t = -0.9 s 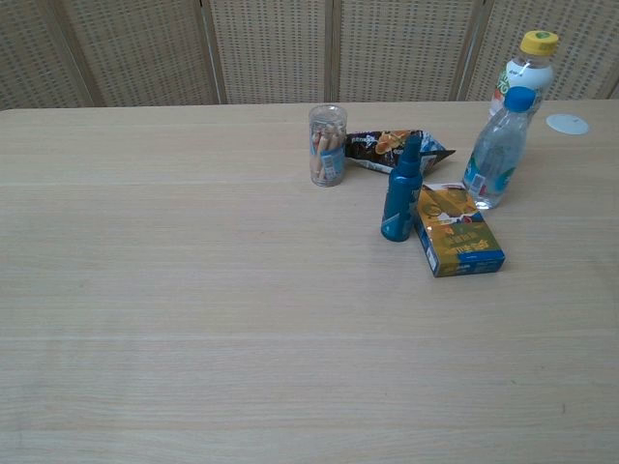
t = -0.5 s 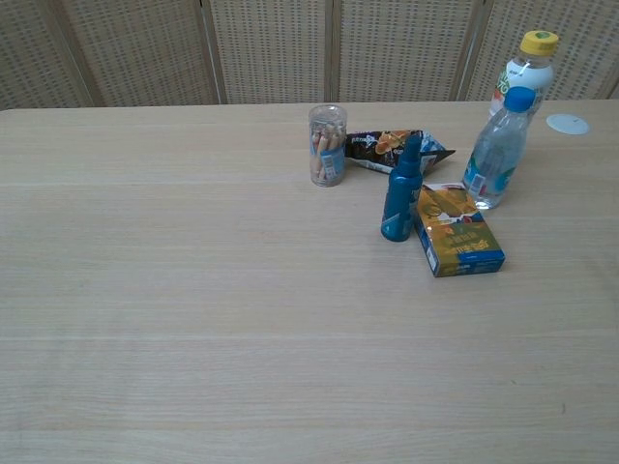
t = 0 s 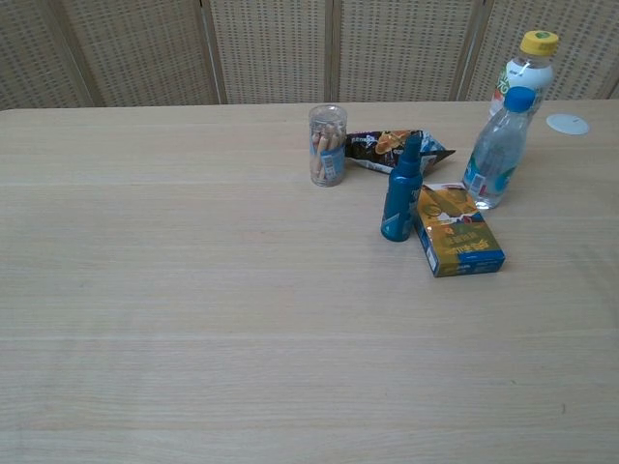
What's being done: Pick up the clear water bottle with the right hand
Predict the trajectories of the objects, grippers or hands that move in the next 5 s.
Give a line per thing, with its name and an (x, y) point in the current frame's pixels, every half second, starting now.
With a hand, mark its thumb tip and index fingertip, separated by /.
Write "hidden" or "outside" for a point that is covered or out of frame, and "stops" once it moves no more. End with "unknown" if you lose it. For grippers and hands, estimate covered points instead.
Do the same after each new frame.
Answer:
clear water bottle with blue cap: (497, 152) (497, 152) (497, 152) (487, 150) (468, 151) (460, 152) (465, 153) (440, 158) (433, 159) (425, 158) (416, 155)
blue spray bottle: (402, 192) (402, 192) (402, 192) (402, 192) (395, 197) (389, 201) (389, 201) (374, 215) (368, 221) stops
yellow and blue box: (457, 230) (457, 230) (457, 230) (457, 231) (450, 232) (445, 232) (445, 232) (434, 241) (429, 245) stops
five-fingered robot hand: outside (617, 176)/(582, 114) (579, 189)/(547, 126) (543, 200)/(515, 136) (522, 211)/(493, 143) (516, 213)/(484, 147) (515, 202)/(486, 142) (481, 208)/(455, 140) (463, 201)/(436, 136) (428, 191)/(407, 127) (409, 187)/(395, 121)

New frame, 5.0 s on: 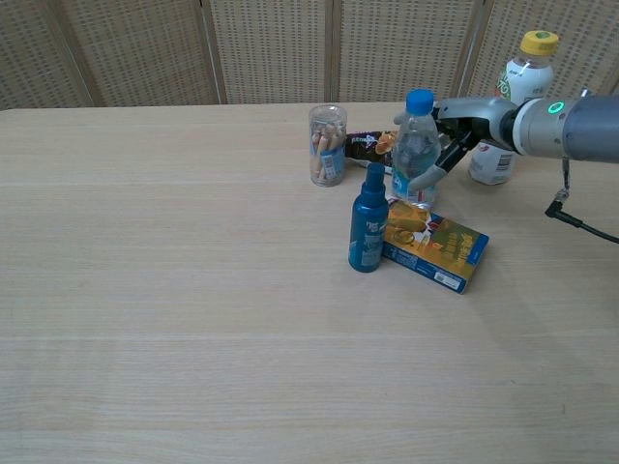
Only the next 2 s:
clear water bottle with blue cap: (416, 155) (444, 155) (479, 138) (495, 74) (476, 17)
five-fingered robot hand: (409, 187)/(395, 121) (425, 171)/(421, 131) (451, 146)/(454, 121) (471, 73)/(470, 49) outside

